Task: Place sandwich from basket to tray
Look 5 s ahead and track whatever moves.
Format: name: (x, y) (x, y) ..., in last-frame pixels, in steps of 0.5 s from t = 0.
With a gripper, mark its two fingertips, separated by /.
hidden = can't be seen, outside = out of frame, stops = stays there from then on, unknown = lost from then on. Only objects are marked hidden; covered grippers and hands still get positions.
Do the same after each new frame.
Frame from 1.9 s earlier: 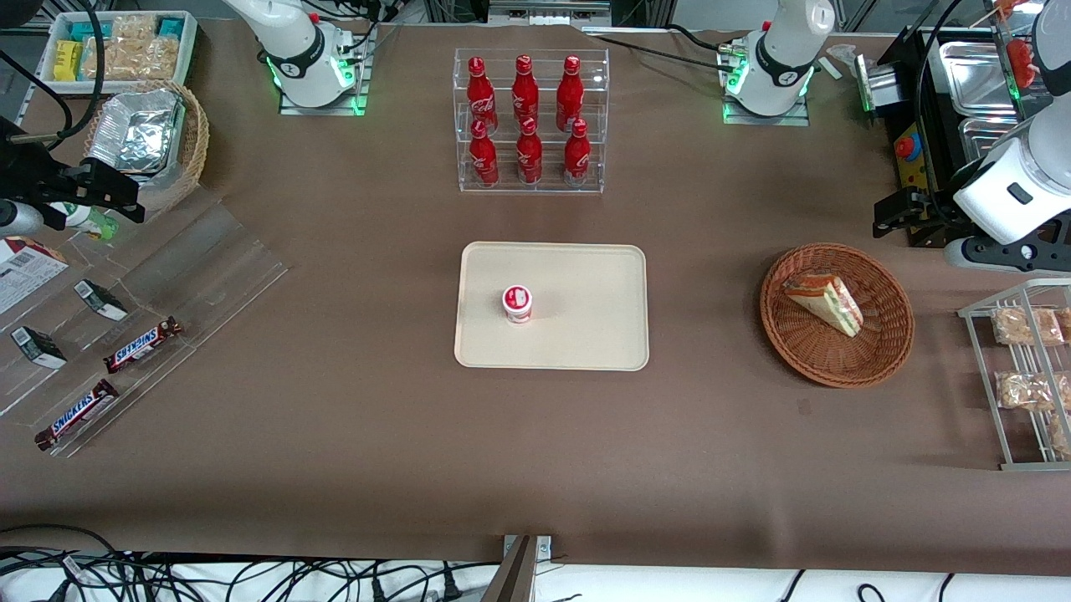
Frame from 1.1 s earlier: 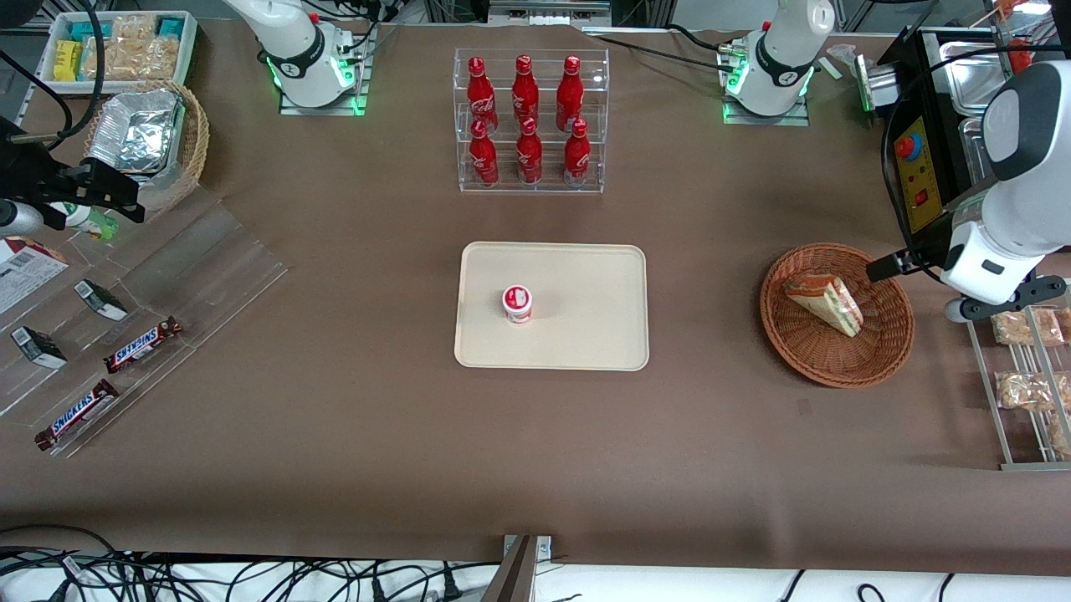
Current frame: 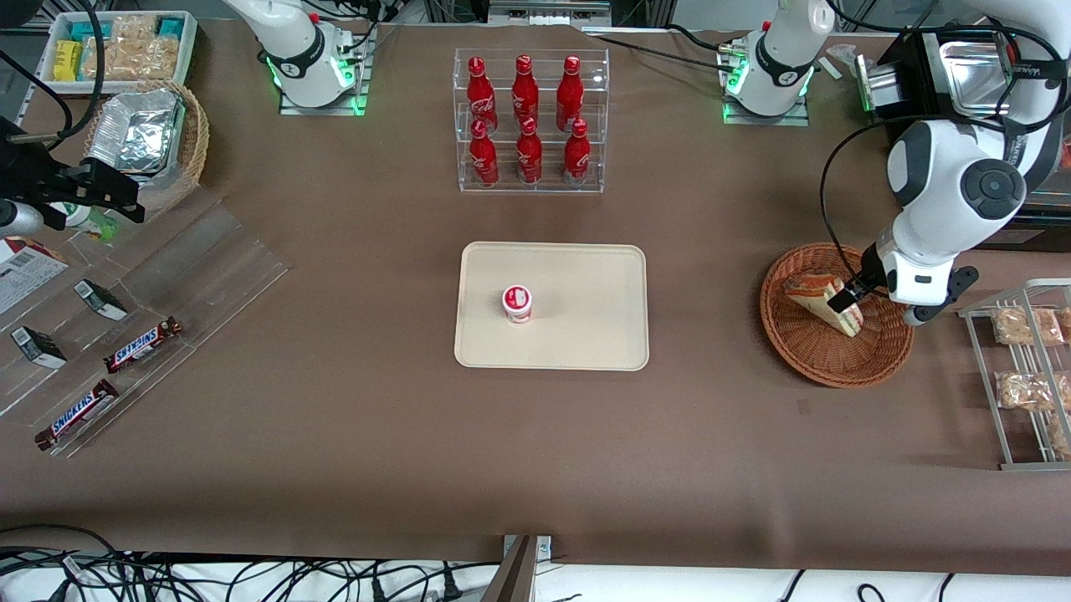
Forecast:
wrapped triangular sandwich: (827, 303) (827, 303) (827, 303) (837, 301) (850, 298) (859, 286) (831, 274) (753, 265) (684, 274) (631, 290) (611, 299)
gripper: (834, 306)/(868, 278) (815, 313)/(844, 284) (809, 310)/(833, 287) (815, 303)/(826, 294) (833, 294)/(840, 289) (858, 276)/(867, 271) (826, 262)/(837, 259) (748, 238)/(760, 240) (675, 244)/(686, 247) (624, 268)/(634, 271) (603, 280)/(613, 282)

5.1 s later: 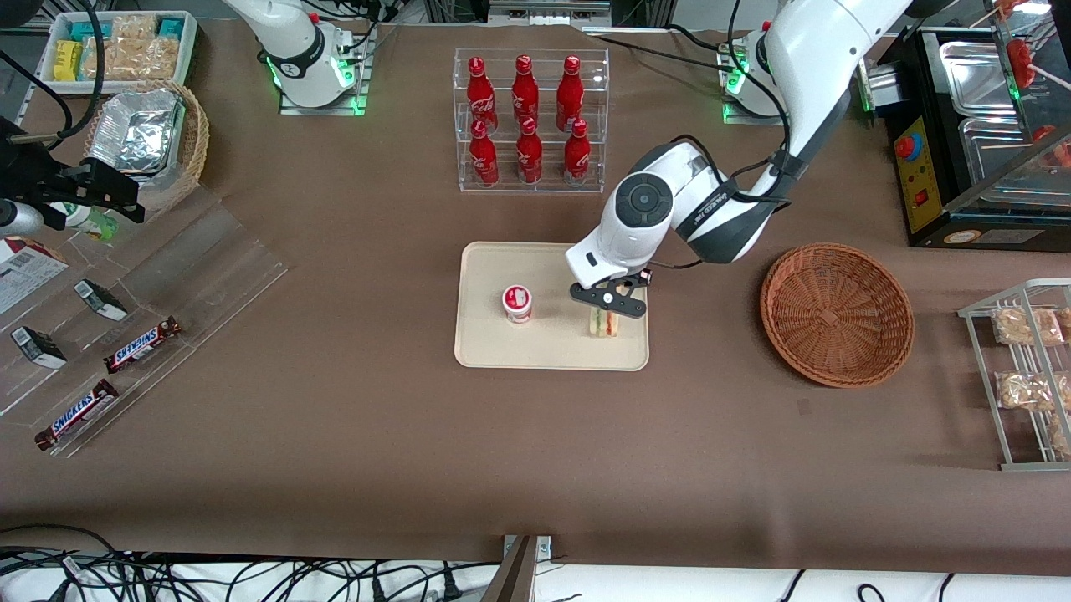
gripper: (602, 282)/(611, 285) (600, 283)/(609, 285) (602, 286)/(612, 288) (591, 286)/(623, 292) (592, 286)/(638, 292) (627, 293)/(680, 292) (703, 307)/(760, 295) (744, 308)/(802, 292) (835, 273)/(899, 267) (886, 243)/(955, 246) (889, 227)/(959, 233)

